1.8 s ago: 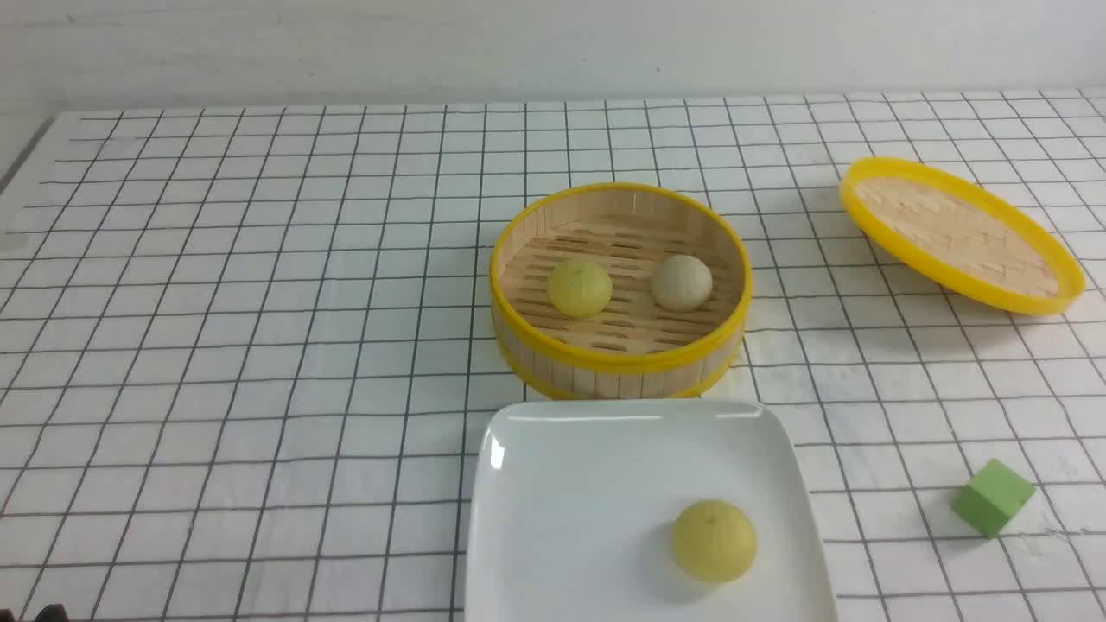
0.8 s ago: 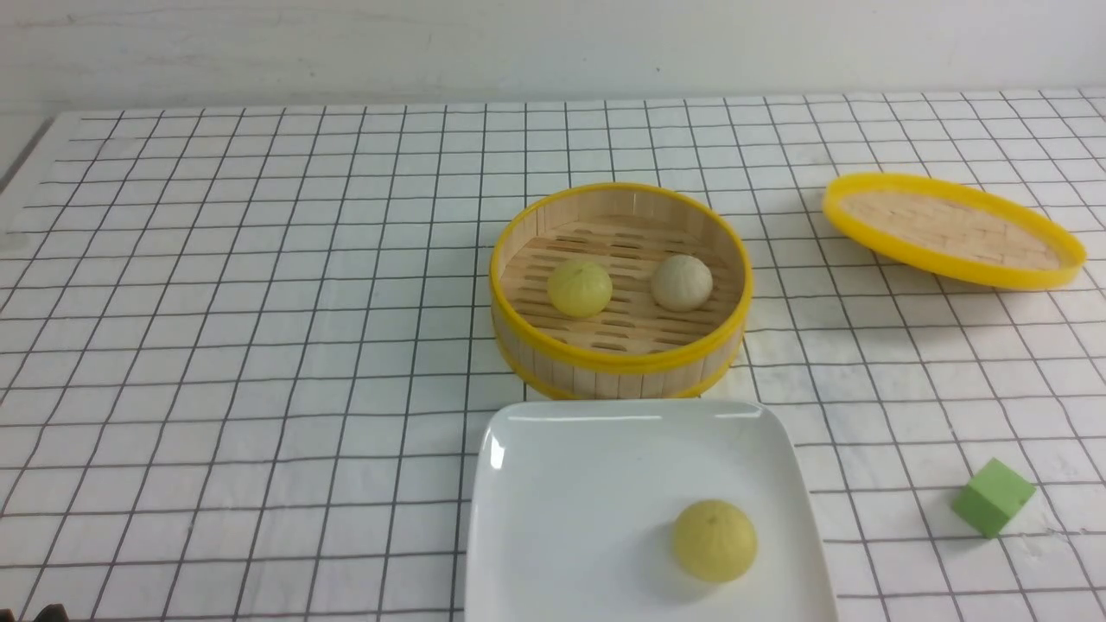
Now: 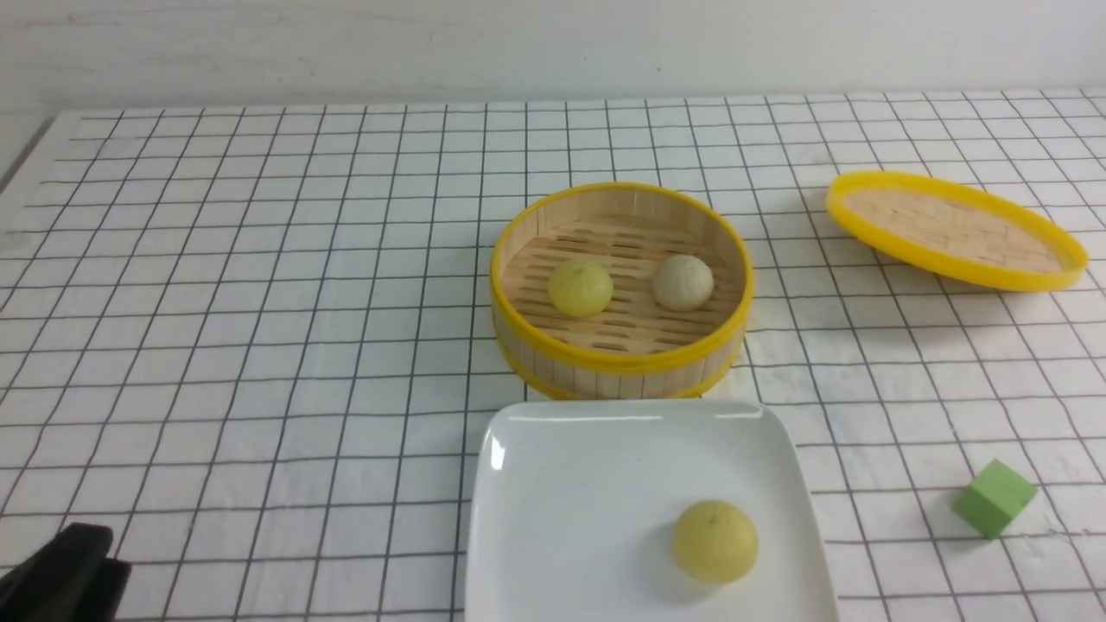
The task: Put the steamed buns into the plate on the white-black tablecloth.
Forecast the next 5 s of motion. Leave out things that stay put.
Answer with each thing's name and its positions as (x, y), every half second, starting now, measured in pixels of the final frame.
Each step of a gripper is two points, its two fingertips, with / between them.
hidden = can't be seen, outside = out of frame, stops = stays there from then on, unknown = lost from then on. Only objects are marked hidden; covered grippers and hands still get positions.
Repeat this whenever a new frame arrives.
white steamed bun: (681, 283) (681, 283) hidden hidden hidden (667, 499) (622, 551) (636, 530) stops
yellow steamed bun: (579, 287) (579, 287) (579, 287) (579, 287) (579, 287) (579, 287) (579, 287) (579, 287) (579, 287) (582, 238) (568, 360)
robot's left gripper: (110, 569)/(93, 538) (190, 558)/(190, 557) (249, 560)/(250, 559) (246, 549)/(250, 547) (242, 540)/(251, 537) (241, 539)/(252, 534) (245, 505)/(264, 496) (439, 340)/(474, 334) (569, 261)/(618, 264) (582, 254)/(586, 255) (540, 299)/(544, 300)
robot's right gripper: outside outside (735, 460)/(744, 457) (647, 274)/(692, 255) (701, 245)/(705, 244) (654, 451)/(659, 448) (670, 470)/(699, 445) (1022, 502)/(1022, 502) (1014, 518)/(1014, 518) (1003, 507)/(1004, 507) (1007, 517)/(1009, 516)

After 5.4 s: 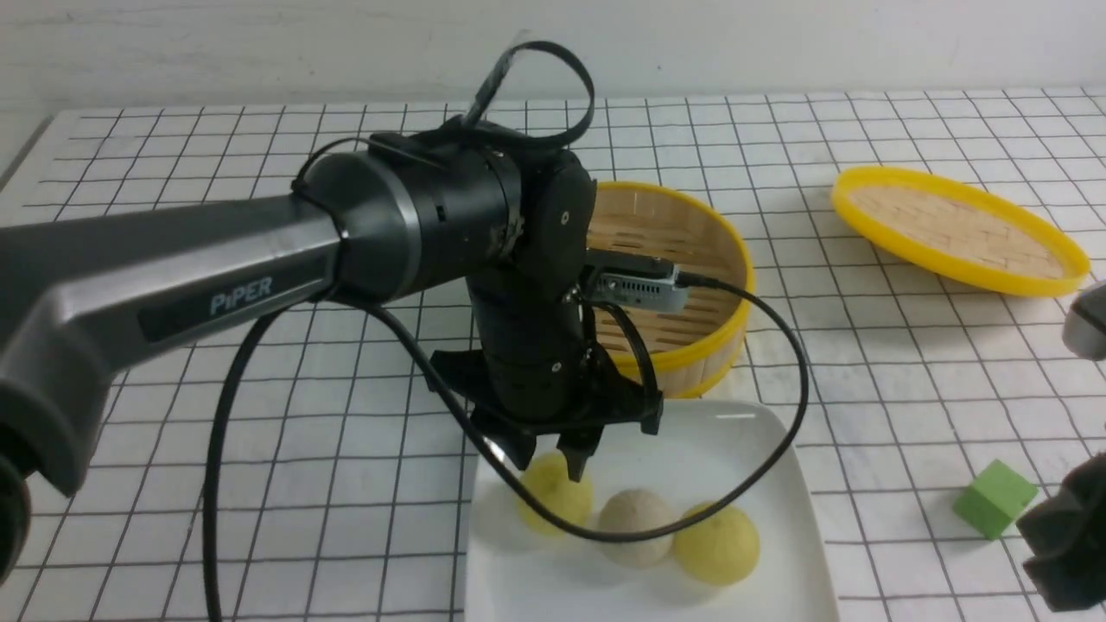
robot's left gripper: (532, 460)/(577, 471) (521, 453)/(593, 469) (525, 455)/(588, 468) (531, 455)/(577, 465) (534, 458)/(534, 459) (400, 304)/(400, 304) (128, 446)/(128, 446) (183, 551)/(186, 552) (144, 557)/(150, 559) (6, 619)/(15, 618) outside
robot's right gripper: (1025, 533)/(1027, 532) outside outside outside outside outside outside stops

